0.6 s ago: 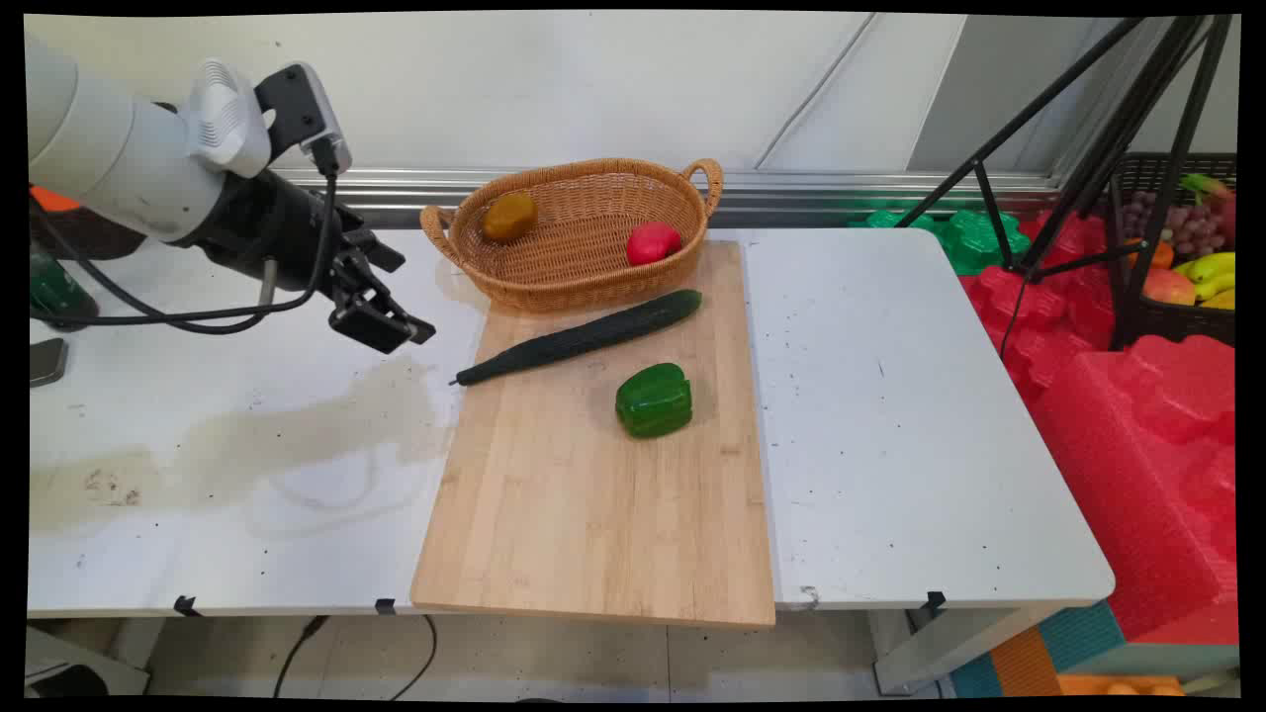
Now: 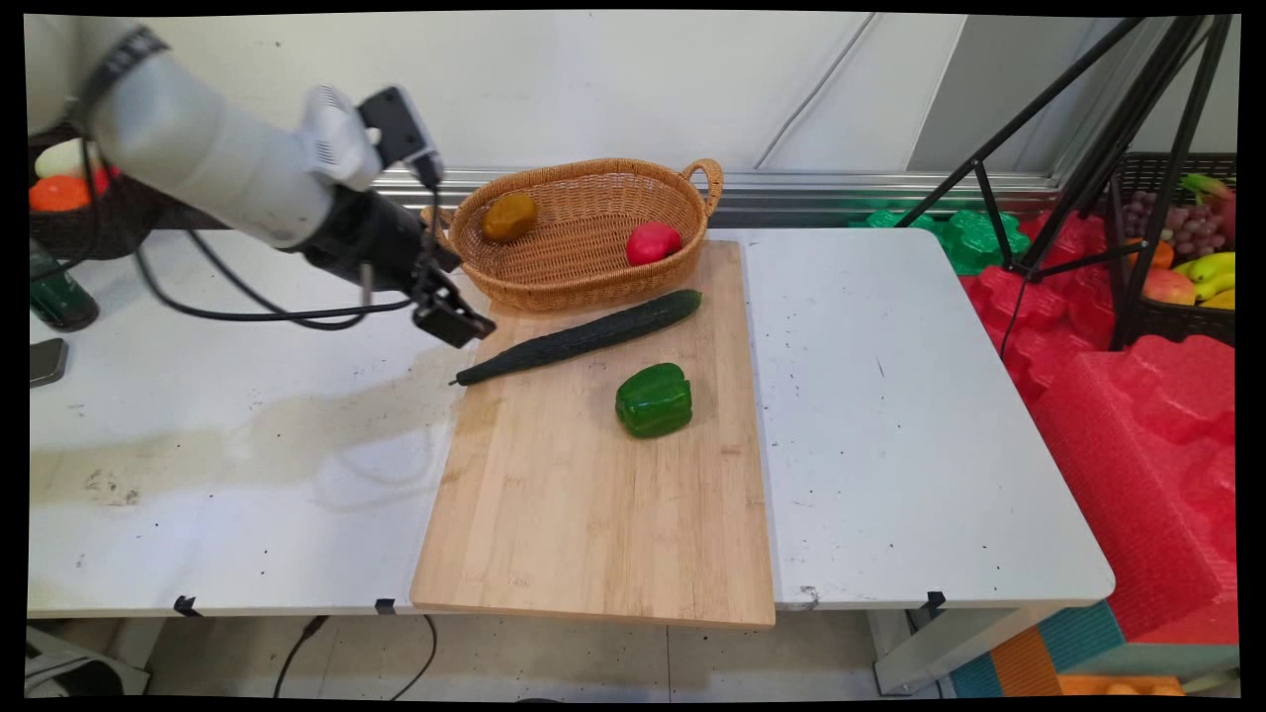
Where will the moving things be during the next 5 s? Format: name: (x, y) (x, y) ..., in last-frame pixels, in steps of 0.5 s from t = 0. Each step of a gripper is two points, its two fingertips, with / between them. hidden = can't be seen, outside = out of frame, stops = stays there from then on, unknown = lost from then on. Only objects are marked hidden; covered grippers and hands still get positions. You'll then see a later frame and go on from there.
long dark green cucumber: (580, 338) (580, 338) (580, 338) (580, 338) (582, 337) (585, 313) (581, 234) (565, 165) (547, 134) (539, 141) (545, 167)
black robot gripper: (491, 328)/(459, 261) (521, 344)/(491, 283) (551, 361)/(524, 306) (579, 375)/(554, 327) (578, 359)/(562, 330) (579, 335)/(563, 305) (567, 258)/(554, 228) (543, 187)/(537, 155) (527, 156)/(524, 124) (515, 159)/(519, 128) (518, 182)/(527, 153)

